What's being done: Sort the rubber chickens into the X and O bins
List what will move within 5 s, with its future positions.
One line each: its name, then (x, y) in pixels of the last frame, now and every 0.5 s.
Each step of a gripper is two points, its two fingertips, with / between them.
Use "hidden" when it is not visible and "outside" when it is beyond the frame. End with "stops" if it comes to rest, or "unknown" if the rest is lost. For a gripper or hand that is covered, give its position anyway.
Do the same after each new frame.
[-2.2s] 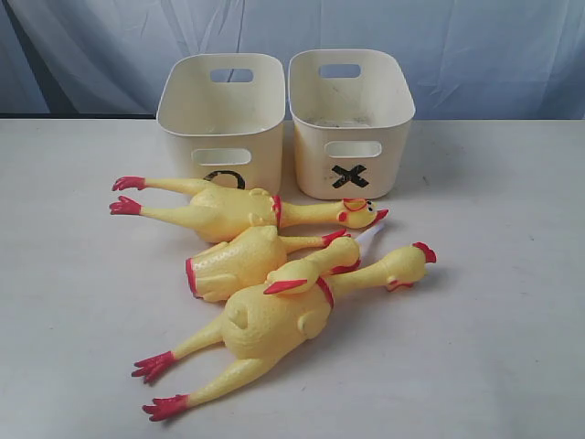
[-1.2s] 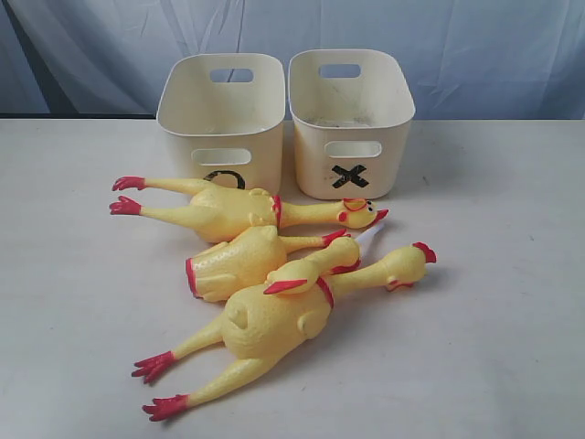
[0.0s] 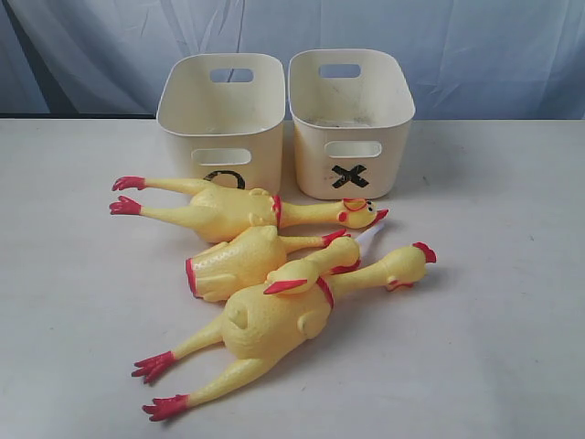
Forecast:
robot's right gripper: outside outside outside (550, 215)/(550, 215) (417, 287)/(417, 287) (371, 259)/(371, 259) (327, 287)/(327, 287) (303, 313)/(306, 251) (273, 303)/(278, 246) (280, 311)/(284, 258) (290, 300)/(294, 251)

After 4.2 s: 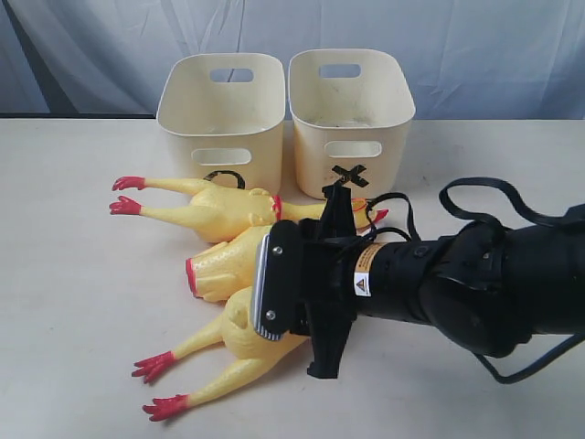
robot's right gripper: (274, 304)/(280, 248) (281, 309)/(283, 259) (299, 291)/(305, 244) (300, 290)/(306, 243) (300, 292)/(307, 245) (297, 294)/(305, 248) (290, 287)/(299, 241) (268, 288)/(275, 243) (267, 275)/(272, 250) (294, 43)/(315, 25) outside

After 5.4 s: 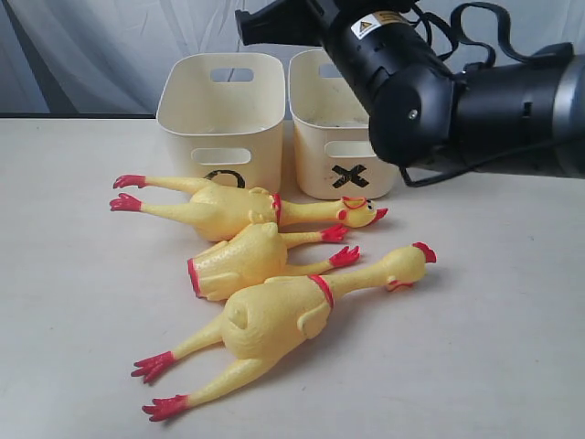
detached rubber chicken head and neck: hidden hidden (342, 62) (338, 80) (331, 110) stops
robot's right gripper: outside outside (323, 29)/(337, 30) (315, 51)/(349, 51) (310, 49)/(355, 49) (310, 3)/outside outside (245, 39)/(281, 3) (238, 188)/(286, 170) (242, 233)/(295, 225) (233, 235)/(289, 232)

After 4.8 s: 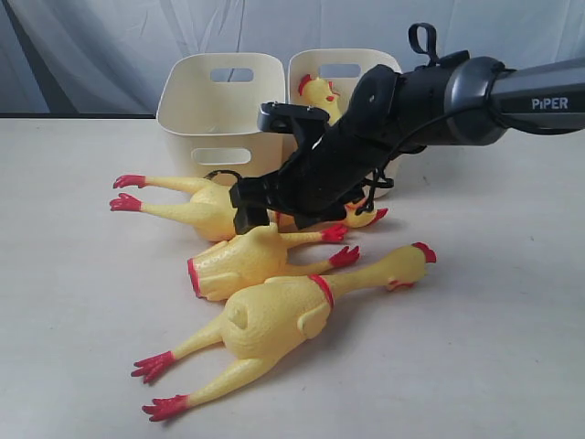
headless rubber chicken body: (252, 262) (252, 262) (252, 262) (252, 264) (247, 265) (239, 265) (229, 236) (218, 200) (270, 80) (309, 16) (324, 37)
robot's right gripper: (237, 228)/(294, 223) (226, 244)/(282, 241) (224, 247)/(278, 245) (227, 252)/(274, 250) (230, 256)/(268, 255) (226, 244)/(258, 243) (221, 225)/(251, 225) (213, 172)/(243, 173) (237, 28)/(267, 28) outside (330, 35)/(346, 12)

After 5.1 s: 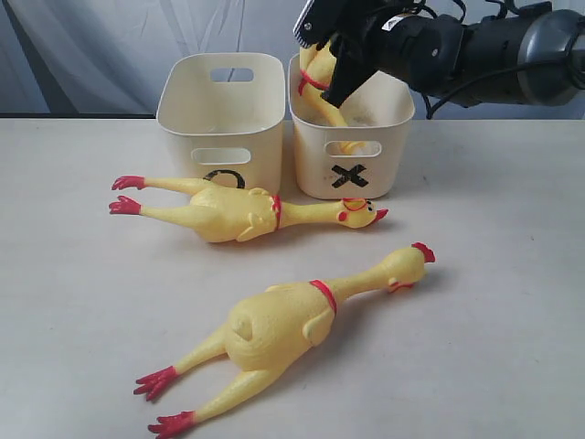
headless rubber chicken body: (326, 40) (346, 51) (346, 75) (354, 111) (344, 123) stops
robot's right gripper: (332, 36)/(346, 11) (352, 50)/(363, 25) (346, 82)/(358, 60) (339, 98)/(360, 54) (342, 73)/(366, 27) (319, 31)/outside (335, 91)/(335, 91) (368, 163)/(368, 163) (415, 231)/(415, 231) (553, 192)/(554, 192) outside

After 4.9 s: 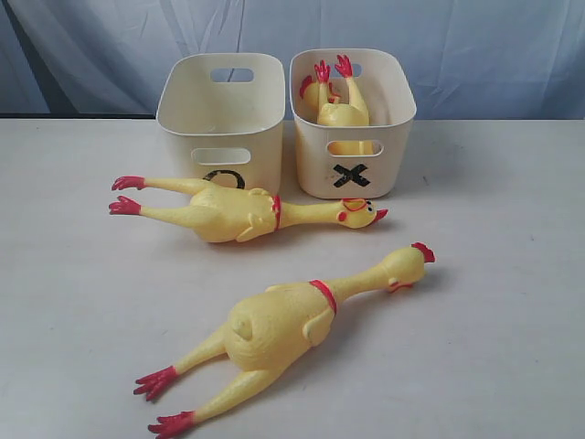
whole yellow rubber chicken: (282, 329) (282, 329) (282, 329) (282, 329) (282, 329) (282, 329) (282, 329) (281, 329) (282, 324) (300, 302) (317, 233)
robot's left gripper: outside outside outside (61, 196)/(61, 196) (169, 197)/(196, 232) (295, 221)/(322, 263) (319, 257)/(349, 301) (326, 265)/(354, 304) (337, 287)/(353, 309) (355, 289)/(370, 304) (379, 190)/(395, 206)

